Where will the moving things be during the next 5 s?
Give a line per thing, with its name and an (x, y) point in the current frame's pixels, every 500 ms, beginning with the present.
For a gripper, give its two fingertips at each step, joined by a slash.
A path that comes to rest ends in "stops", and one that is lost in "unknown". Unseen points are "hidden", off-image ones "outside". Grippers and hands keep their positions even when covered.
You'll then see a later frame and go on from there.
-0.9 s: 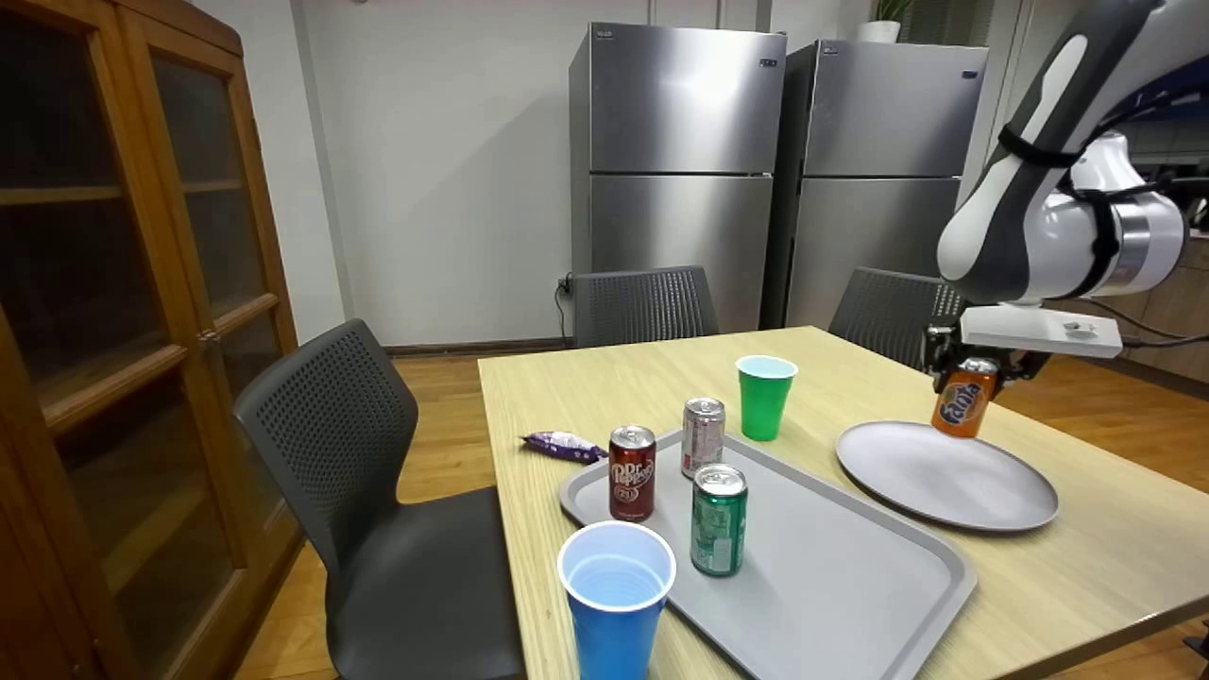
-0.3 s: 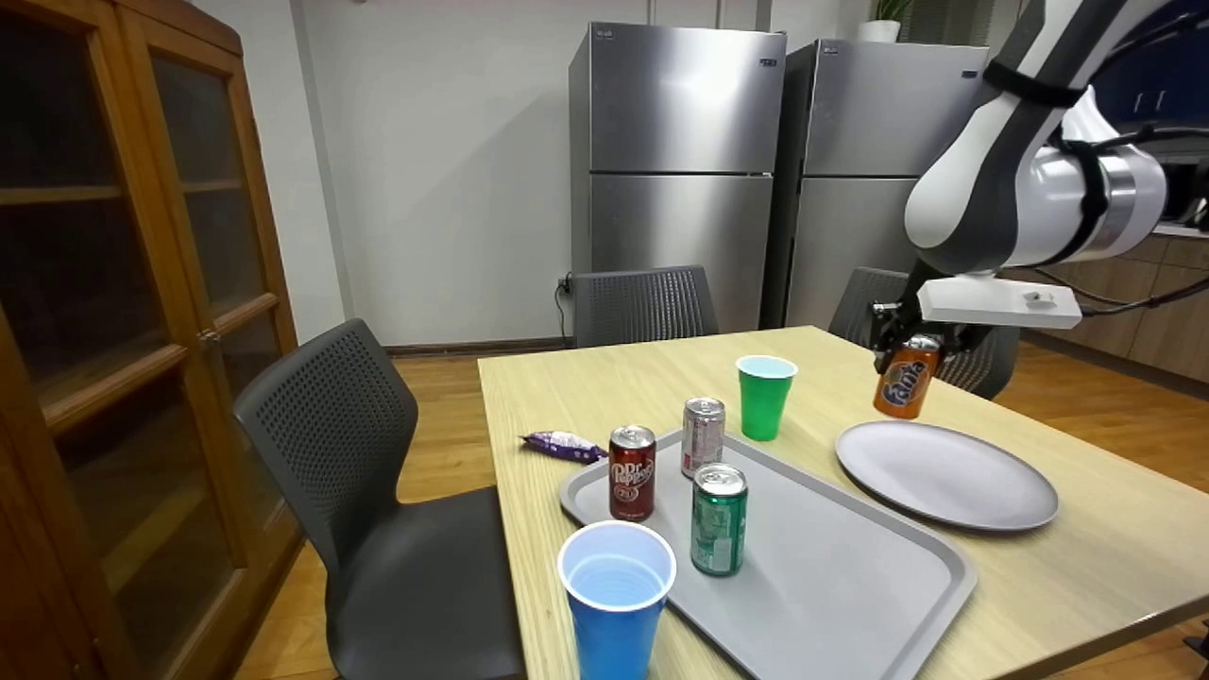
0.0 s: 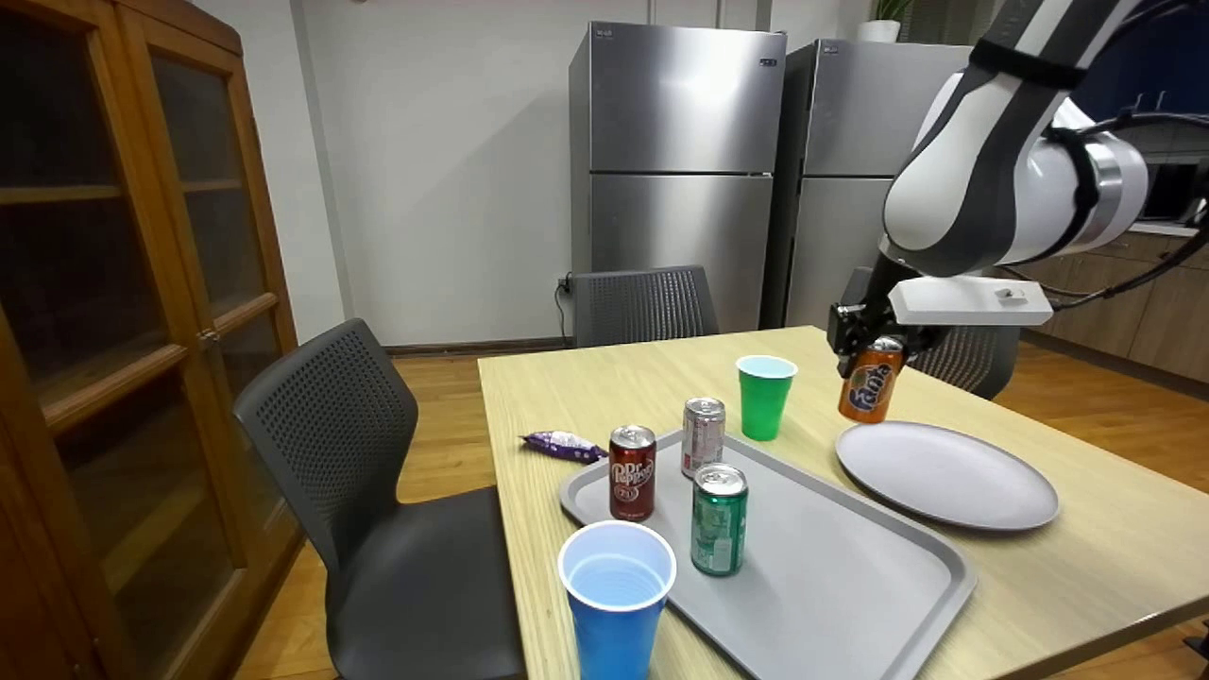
orange Fanta can: (871, 382) (822, 399) (803, 434) (820, 460) (837, 485) (848, 504) stops
gripper: (889, 372)/(846, 375) (835, 386)/(794, 393) (816, 418)/(776, 429) (832, 446)/(792, 459) (852, 470)/(812, 486) (860, 478)/(820, 496) (866, 457)/(811, 483) (846, 411)/(793, 435) (840, 376)/(787, 398) (841, 362)/(788, 381) (841, 355)/(790, 374)

